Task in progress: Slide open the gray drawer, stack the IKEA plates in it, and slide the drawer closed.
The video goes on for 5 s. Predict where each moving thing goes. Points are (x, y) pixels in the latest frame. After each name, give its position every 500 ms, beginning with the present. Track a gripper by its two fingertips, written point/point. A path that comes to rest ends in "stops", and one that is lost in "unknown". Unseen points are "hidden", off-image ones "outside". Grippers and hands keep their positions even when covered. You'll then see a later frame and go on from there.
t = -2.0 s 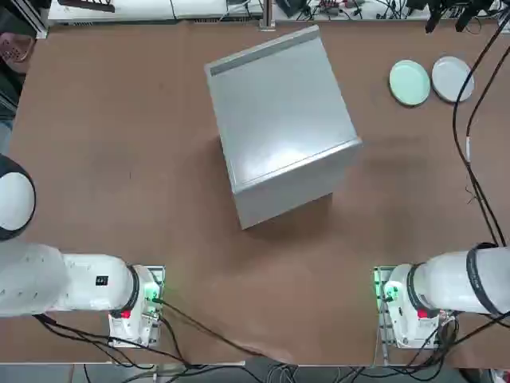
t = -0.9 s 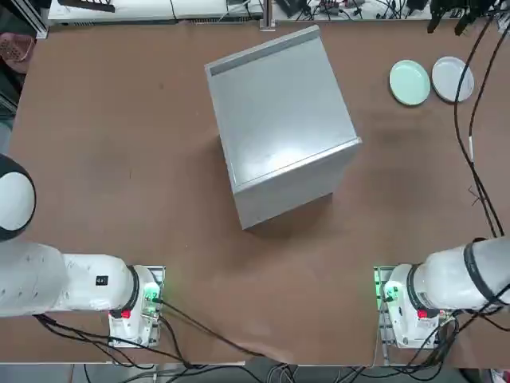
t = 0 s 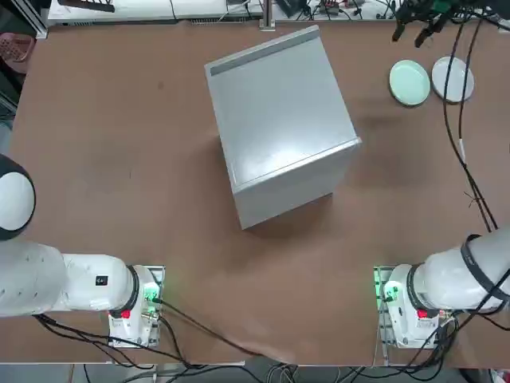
gray-fronted wooden drawer: hidden hidden hidden hidden hidden hidden hidden hidden (324, 106) (338, 101) (353, 97)
right gripper: (394, 40)/(418, 45) (354, 53)/(375, 57) (347, 75)/(365, 77) (339, 78)/(355, 84) (335, 83)/(349, 91) (333, 84)/(343, 96) (333, 87)/(342, 99) (338, 87)/(346, 98) (347, 86)/(354, 95) (364, 81)/(370, 89) (379, 77)/(384, 85)

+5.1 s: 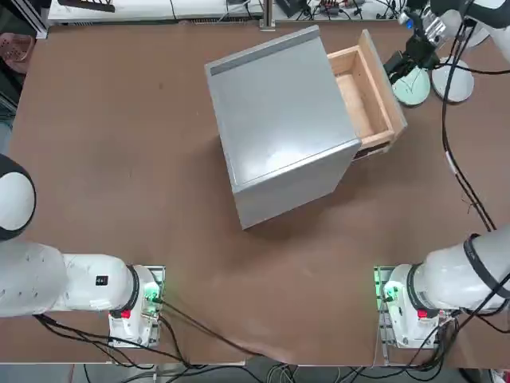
gray-fronted wooden drawer: (356, 96) (367, 92) stops
mint green plate: (410, 82) (410, 82) (410, 82) (410, 82) (410, 82) (410, 82) (410, 82) (410, 82) (410, 82) (415, 78) (426, 55)
right gripper: (382, 77)/(388, 85) (395, 74)/(401, 81) (407, 69)/(414, 75) (435, 58)/(449, 62) (436, 72)/(455, 82) (426, 87)/(441, 101) (424, 92)/(437, 104) (422, 96)/(432, 106) (424, 97)/(429, 103) (430, 89)/(434, 93) (445, 63)/(449, 67)

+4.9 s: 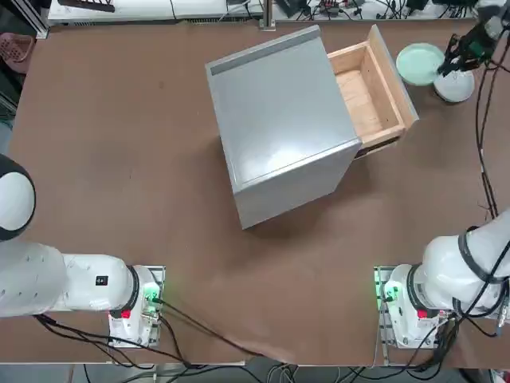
mint green plate: (421, 65) (441, 26) (438, 21) (397, 53) (375, 80) (359, 97) (349, 110) stops
right gripper: (439, 72)/(443, 75) (461, 38)/(466, 42) (461, 30)/(467, 34) (422, 55)/(427, 58) (398, 74)/(404, 76) (381, 82)/(387, 85) (388, 65)/(408, 66) (428, 46)/(455, 49) (458, 51)/(481, 59) (471, 65)/(489, 79) (473, 88)/(488, 103)

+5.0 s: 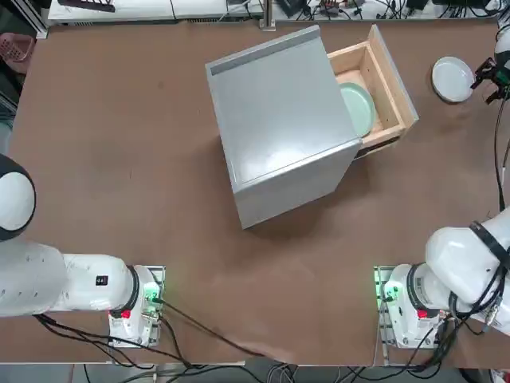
white plate: (453, 79) (453, 79) (453, 79) (455, 82) (455, 82) (452, 64) (450, 41) (447, 17) (399, 35) (380, 61) (367, 77)
right gripper: (473, 88)/(488, 103) (466, 93)/(481, 106) (464, 95)/(476, 109) (466, 97)/(472, 104) (467, 96)/(472, 100) (467, 75)/(471, 78) (466, 47)/(471, 50) (465, 19)/(470, 22) (421, 33)/(426, 34) (402, 53)/(407, 54) (388, 65)/(394, 66)

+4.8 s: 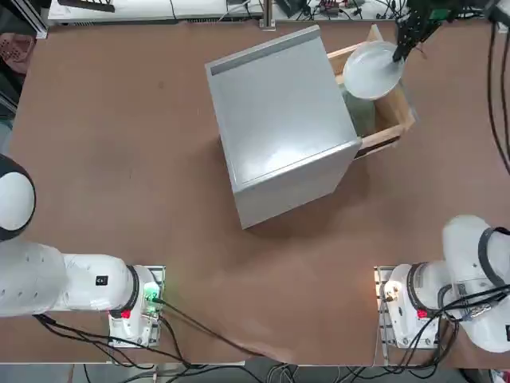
gray-fronted wooden drawer: (367, 92) (367, 92) (367, 92) (367, 92) (367, 92) (367, 92) (362, 94) (347, 98) (326, 105) (317, 109) hidden
white plate: (374, 70) (361, 84) (357, 94) (352, 104) (349, 109) (349, 109) (344, 110) (335, 113) hidden hidden hidden
right gripper: (395, 59)/(401, 60) (380, 72)/(386, 72) (371, 73)/(384, 71) (387, 62)/(409, 59) (405, 57)/(427, 54) (410, 66)/(422, 65) (394, 77)/(399, 78) (377, 80)/(381, 82) (356, 85)/(360, 87) (343, 90)/(347, 92) (344, 80)/(352, 83)

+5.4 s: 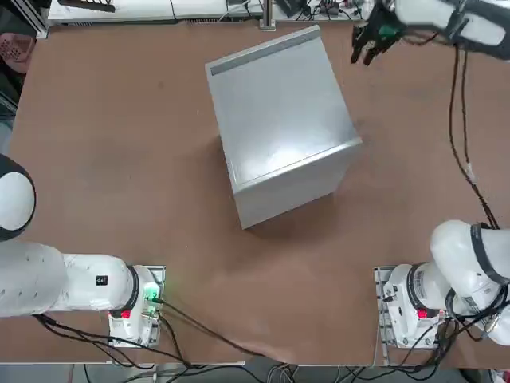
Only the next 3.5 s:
right gripper: (353, 62)/(367, 65) (385, 22)/(410, 23) (403, 16)/(432, 15) (411, 16)/(442, 14) (417, 13)/(449, 12) (422, 14)/(455, 14) (429, 16)/(460, 16) (433, 16)/(464, 17)

